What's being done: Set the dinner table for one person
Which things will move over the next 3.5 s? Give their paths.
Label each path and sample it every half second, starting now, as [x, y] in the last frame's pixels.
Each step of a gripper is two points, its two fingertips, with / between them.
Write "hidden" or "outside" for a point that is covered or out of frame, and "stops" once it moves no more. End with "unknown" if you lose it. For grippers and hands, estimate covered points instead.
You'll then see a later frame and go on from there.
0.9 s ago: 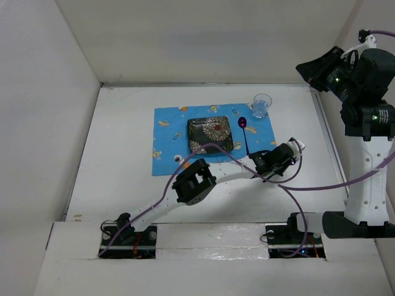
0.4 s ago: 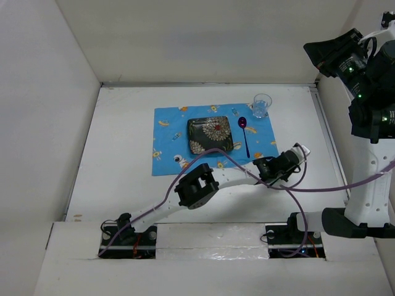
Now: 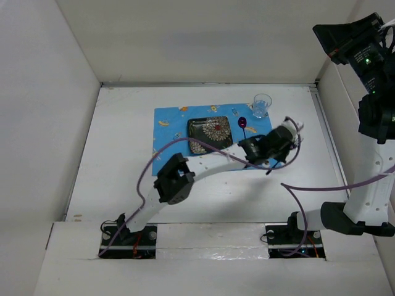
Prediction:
iridescent metal fork: [283, 157] [186, 117] [175, 137] stops
robot's left gripper: [286, 151]/[288, 152] [187, 113]/[188, 113] [175, 135]/[176, 135] [175, 136]/[176, 136] [175, 135]/[177, 135] [161, 126]/[178, 123] [138, 119]/[162, 111] [113, 99]/[141, 88]
robot's right gripper: [316, 25]/[317, 26] [285, 54]/[285, 55] [251, 107]/[252, 107] [250, 112]/[252, 112] [252, 115]/[253, 116] [257, 111]/[265, 114] [258, 111]/[272, 116] [299, 81]/[314, 89]

